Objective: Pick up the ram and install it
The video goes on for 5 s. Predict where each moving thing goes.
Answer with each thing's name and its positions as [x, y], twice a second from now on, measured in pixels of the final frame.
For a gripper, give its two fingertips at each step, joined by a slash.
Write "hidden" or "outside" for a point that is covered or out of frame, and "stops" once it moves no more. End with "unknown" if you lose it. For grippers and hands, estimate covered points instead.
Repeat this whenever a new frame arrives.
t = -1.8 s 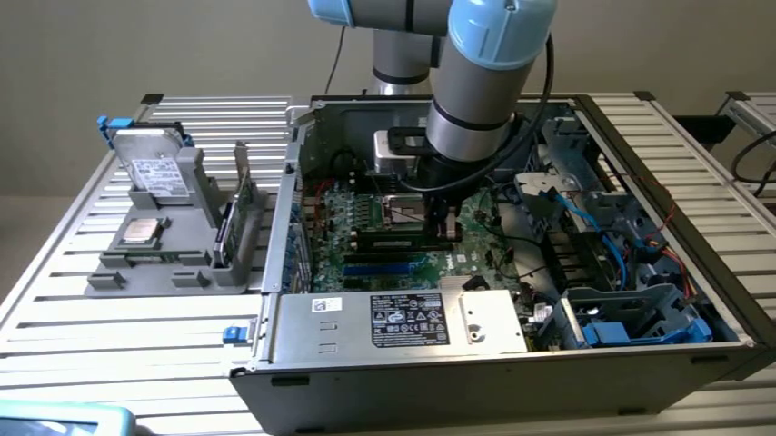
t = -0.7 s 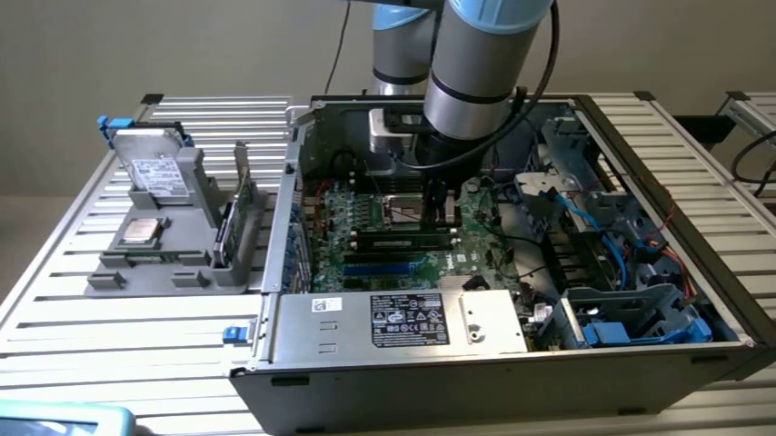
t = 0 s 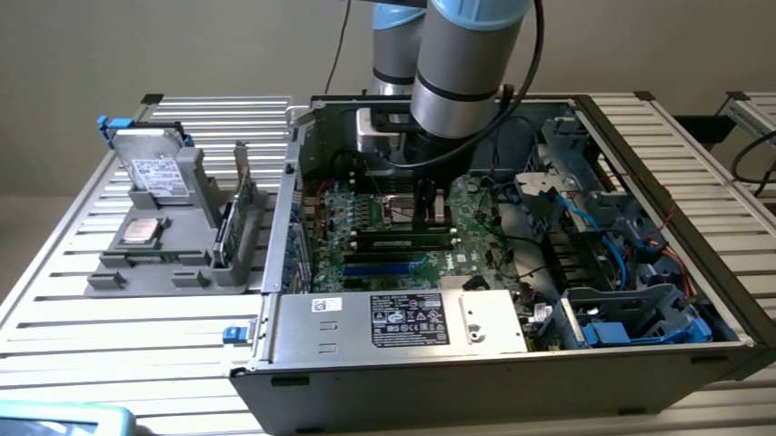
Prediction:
gripper: [419, 227]/[419, 227] [410, 227]/[410, 227] [401, 227]/[401, 228] [394, 227]/[394, 228] [392, 228]/[392, 228] [386, 230]/[386, 230] [384, 234]/[384, 234] [384, 236]/[384, 236] [385, 228]/[385, 229] [387, 222]/[387, 222] [391, 215]/[391, 216]

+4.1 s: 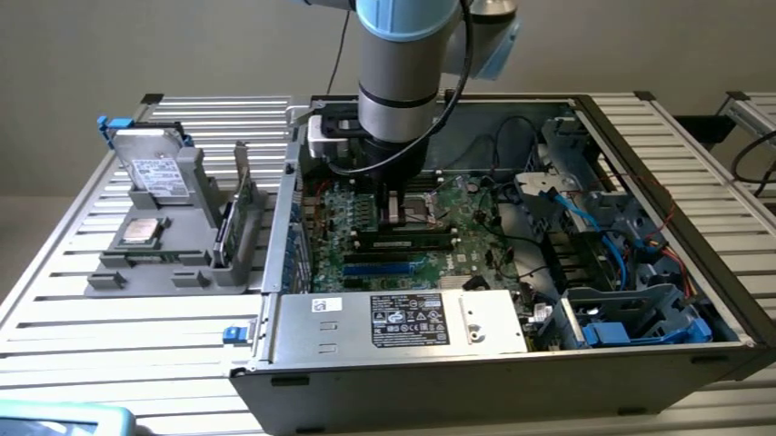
gripper: [385, 227]/[385, 227] [388, 221]/[388, 221] [392, 214]/[392, 215] [395, 208]/[395, 209] [398, 207]/[398, 207] stops

